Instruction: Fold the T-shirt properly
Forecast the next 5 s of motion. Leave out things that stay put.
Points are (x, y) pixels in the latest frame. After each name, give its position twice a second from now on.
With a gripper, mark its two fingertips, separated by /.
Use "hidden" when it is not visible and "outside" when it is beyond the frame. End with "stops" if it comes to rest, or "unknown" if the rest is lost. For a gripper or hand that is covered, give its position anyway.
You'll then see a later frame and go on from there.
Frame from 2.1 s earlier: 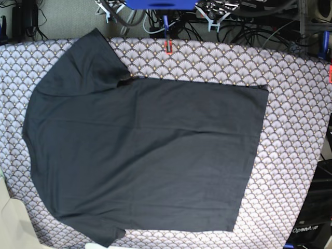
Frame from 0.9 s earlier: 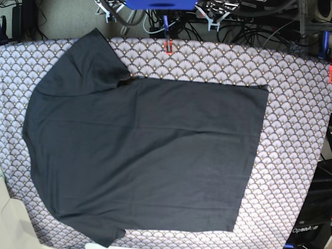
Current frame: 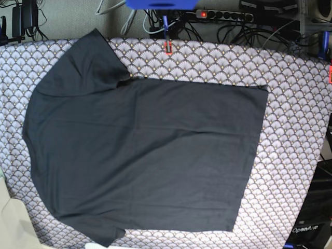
robot's left gripper: outside outside outside (260, 53)/(260, 53) (257, 68)/(257, 68) (259, 74)/(259, 74) (263, 84)/(263, 84) (270, 93)/(257, 90) (272, 91)/(260, 90) (275, 90)/(264, 90) (274, 96)/(263, 96)
robot's right gripper: outside outside outside (67, 35)/(64, 36) (78, 48)/(70, 49) (111, 53)/(99, 56) (93, 68)/(82, 72) (91, 73)/(77, 78) (87, 73)/(74, 77) (83, 71)/(70, 75) (83, 71)/(70, 75)

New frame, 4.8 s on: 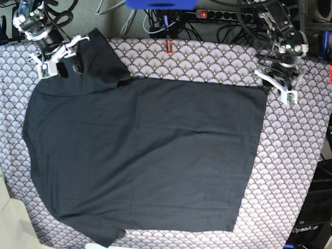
robot's left gripper: (277, 92)/(265, 92) (271, 95)/(259, 95) (277, 93)/(266, 94) (269, 93)/(258, 94) (267, 94)/(259, 96) (261, 96)/(260, 97) (261, 96)/(260, 97) (261, 96)/(260, 97) (262, 98)/(261, 98) stops
robot's right gripper: (83, 71)/(70, 75) (84, 70)/(70, 74) (82, 68)/(69, 72) (82, 63)/(69, 68) (82, 64)/(69, 69) (78, 53)/(65, 55) (72, 56)/(60, 56) (67, 54)/(55, 52) (75, 57)/(63, 56) (76, 58)/(72, 58) (69, 63)/(68, 63)

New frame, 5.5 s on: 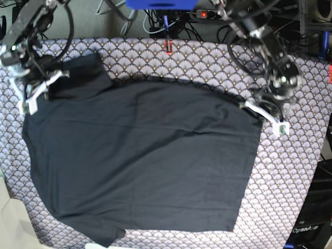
dark gray T-shirt: (136, 150) (136, 169) (136, 175) (136, 178) (136, 179) (136, 181) stops
robot's left gripper: (259, 121)/(258, 121) (267, 146)/(266, 146) (263, 160)/(262, 160) (258, 172)/(257, 172) (253, 180)/(252, 180) (251, 190)/(250, 190) (253, 181)/(252, 181) (259, 184)/(258, 184) (258, 184)/(257, 185) (265, 178)/(259, 178) (265, 147)/(260, 147)
robot's right gripper: (53, 93)/(52, 93) (54, 128)/(53, 129) (58, 157)/(57, 157) (64, 171)/(64, 172) (64, 180)/(63, 180) (64, 188)/(64, 188) (67, 190)/(66, 190) (65, 192)/(65, 193) (66, 193)/(63, 194) (60, 181)/(50, 183) (34, 162)/(25, 163)

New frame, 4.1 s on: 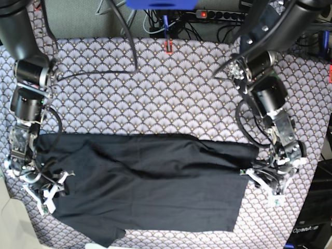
robot's left gripper: (260, 184)/(256, 184) (269, 168)/(263, 168) (265, 148)/(259, 148) (265, 144)/(259, 144) (265, 143)/(259, 143) (263, 145)/(258, 145) (256, 152)/(243, 152) (255, 151)/(242, 152) (259, 158)/(245, 159) (265, 163)/(251, 165) (256, 156)/(243, 158)
robot's right gripper: (68, 192)/(61, 194) (45, 175)/(35, 176) (37, 158)/(28, 158) (36, 149)/(27, 149) (44, 141)/(35, 141) (43, 141)/(39, 141) stops

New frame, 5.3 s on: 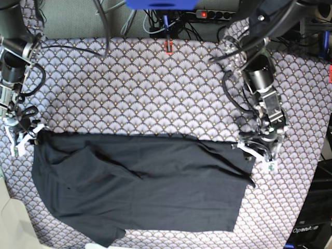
dark gray T-shirt: (136, 183) (136, 183) (140, 171) (144, 159) (148, 147) (153, 131) (156, 121) (156, 120) (157, 118) (159, 117) (161, 116)
robot's left gripper: (257, 156)/(244, 158) (253, 156)/(249, 157) (256, 150)/(255, 150) (269, 141)/(268, 141) (278, 107)/(277, 107) (285, 84)/(284, 84) (288, 77)/(287, 77) (287, 77)/(286, 77) (293, 75)/(283, 76) (287, 78)/(286, 78) (293, 71)/(292, 71)
robot's right gripper: (44, 141)/(39, 141) (43, 141)/(41, 141) (43, 141)/(42, 141) (40, 120)/(39, 120) (26, 105)/(25, 105) (27, 79)/(26, 79) (32, 72)/(31, 72) (23, 70)/(14, 70) (14, 75)/(5, 73) (20, 88)/(20, 88) (27, 89)/(27, 89)

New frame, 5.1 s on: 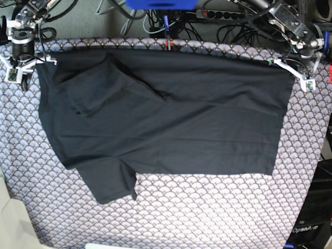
robot's left gripper: (293, 71)/(292, 71) (297, 66)/(297, 66) (305, 65)/(293, 69) (317, 72)/(307, 75) (326, 64)/(316, 68) (326, 60)/(316, 63) (326, 59)/(316, 62) (326, 58)/(316, 62) (330, 49)/(320, 53) (330, 44)/(320, 48) (329, 43)/(320, 47)
robot's right gripper: (27, 89)/(27, 89) (28, 90)/(28, 90) (29, 91)/(29, 91) (32, 97)/(31, 97) (98, 67)/(98, 67) (133, 58)/(132, 58) (137, 57)/(137, 57) (126, 76)/(126, 76) (123, 104)/(122, 105) (147, 93)/(147, 94) (119, 108)/(119, 108)

